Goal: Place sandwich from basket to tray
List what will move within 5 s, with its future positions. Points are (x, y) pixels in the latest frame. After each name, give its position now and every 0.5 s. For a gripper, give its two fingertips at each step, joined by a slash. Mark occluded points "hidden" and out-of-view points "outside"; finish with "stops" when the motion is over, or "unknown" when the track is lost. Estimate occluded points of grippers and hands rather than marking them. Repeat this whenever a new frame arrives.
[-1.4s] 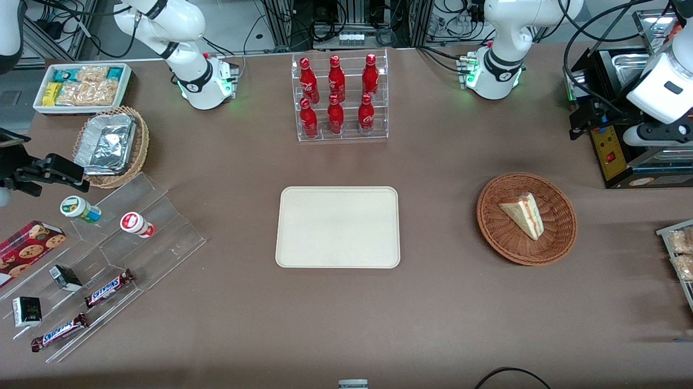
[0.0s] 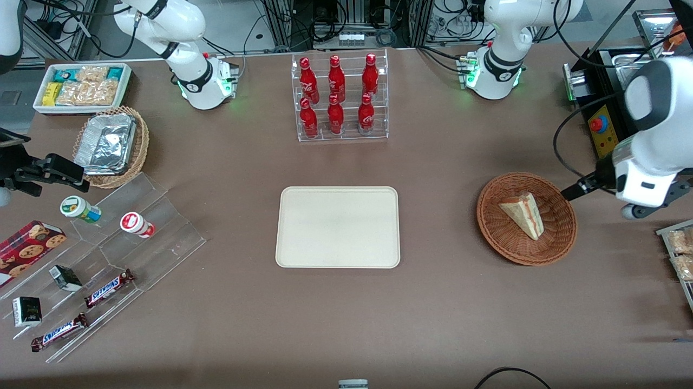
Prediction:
wrapped triangular sandwich: (524, 215) (524, 215) (524, 215) (524, 215) (524, 215) (524, 215) (506, 206) (444, 199) (390, 202) (373, 217) (369, 224)
gripper: (566, 194)/(597, 177) (546, 206)/(566, 184) (522, 215)/(538, 193) (521, 214)/(539, 193) (517, 214)/(534, 194) (521, 211)/(527, 203) (507, 194)/(512, 189) (437, 178)/(443, 176) (382, 188)/(387, 187) (366, 206)/(371, 206) (369, 212)/(373, 211)

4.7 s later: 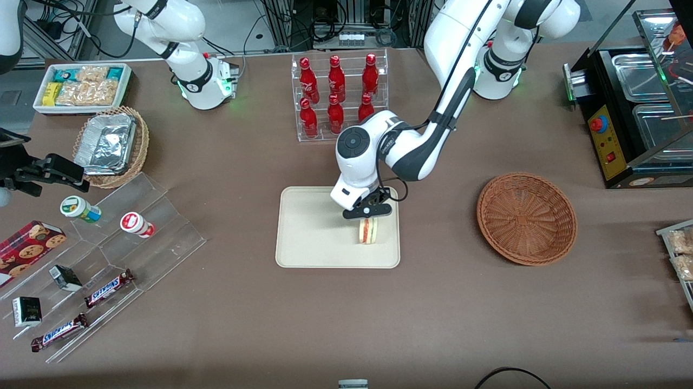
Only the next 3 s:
gripper: (367, 208)/(372, 207) (369, 214)/(374, 213) (360, 213)/(385, 209) (396, 192)/(432, 181) (480, 168)/(522, 158) (547, 137)/(592, 133) (583, 137)/(626, 134)

